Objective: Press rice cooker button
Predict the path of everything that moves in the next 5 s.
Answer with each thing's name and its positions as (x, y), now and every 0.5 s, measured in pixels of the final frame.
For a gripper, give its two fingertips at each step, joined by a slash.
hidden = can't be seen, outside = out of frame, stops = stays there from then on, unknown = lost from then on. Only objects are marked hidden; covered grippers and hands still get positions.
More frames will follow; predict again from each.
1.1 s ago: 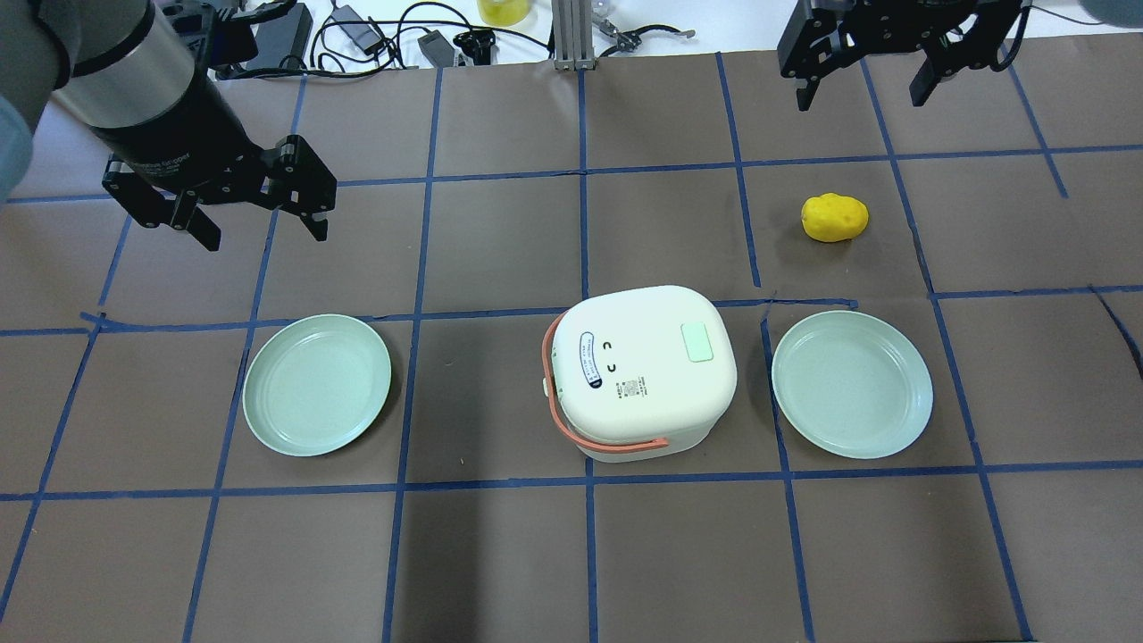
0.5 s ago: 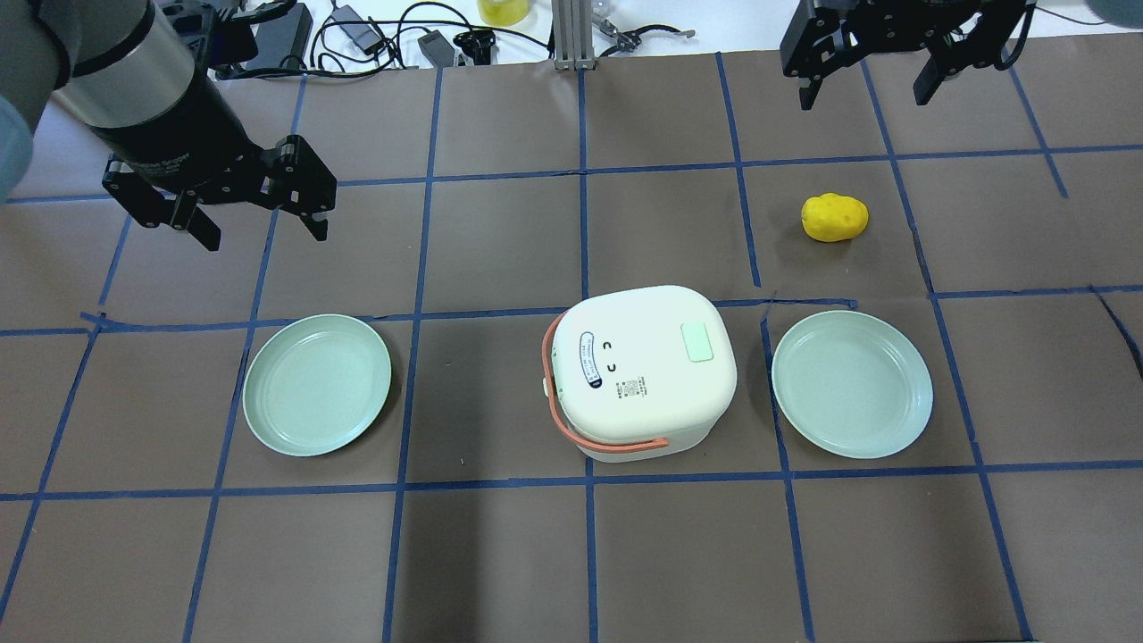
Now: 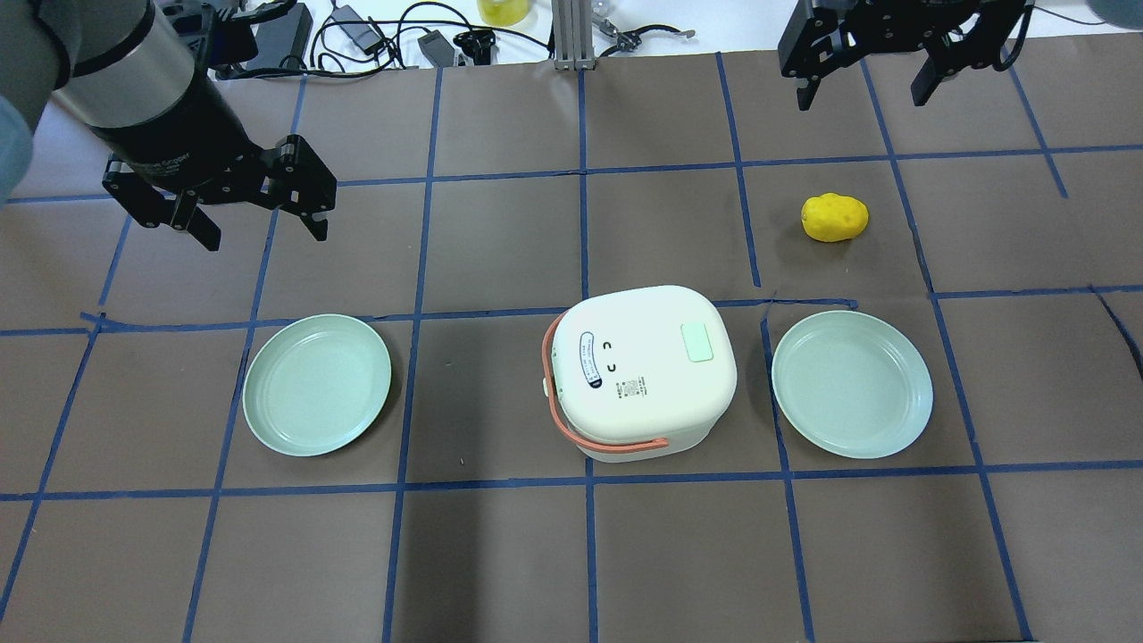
robot's right gripper: (806, 101)/(912, 97) (806, 103)/(912, 99) (805, 105)/(911, 101) (805, 106)/(910, 102) (806, 106)/(911, 102) (793, 128)/(894, 124) (760, 231)/(776, 231) (733, 310)/(733, 310) (692, 338)/(692, 338) (698, 336)/(698, 336) (701, 347)/(701, 347)

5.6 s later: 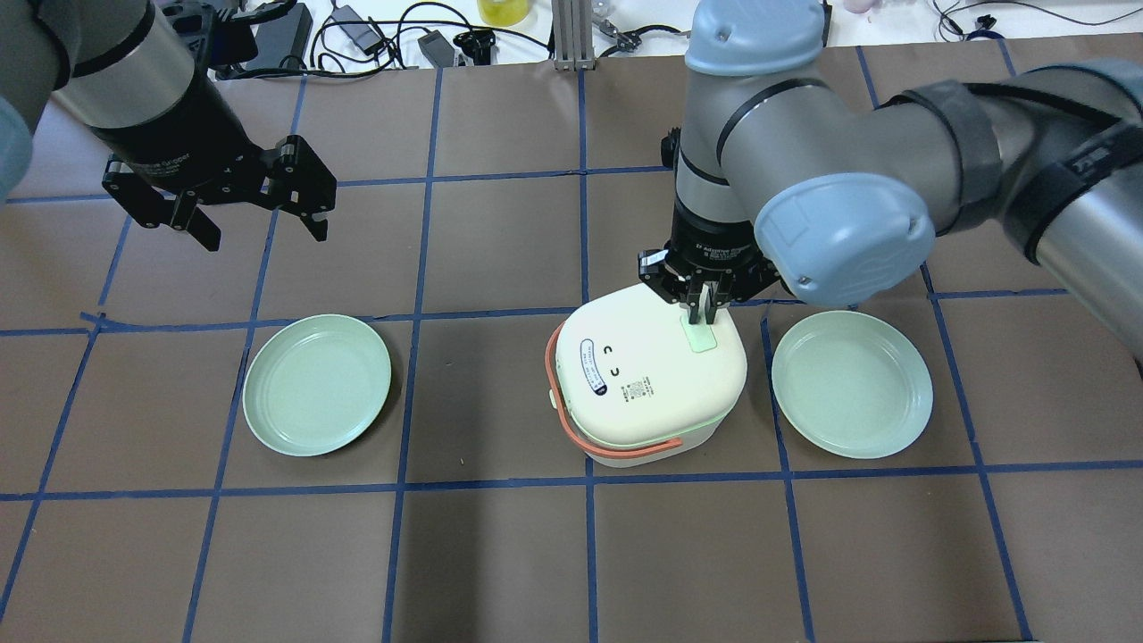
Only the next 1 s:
robot's right gripper: (697, 319)/(707, 319) (694, 221)/(776, 219) (787, 145)/(893, 134)

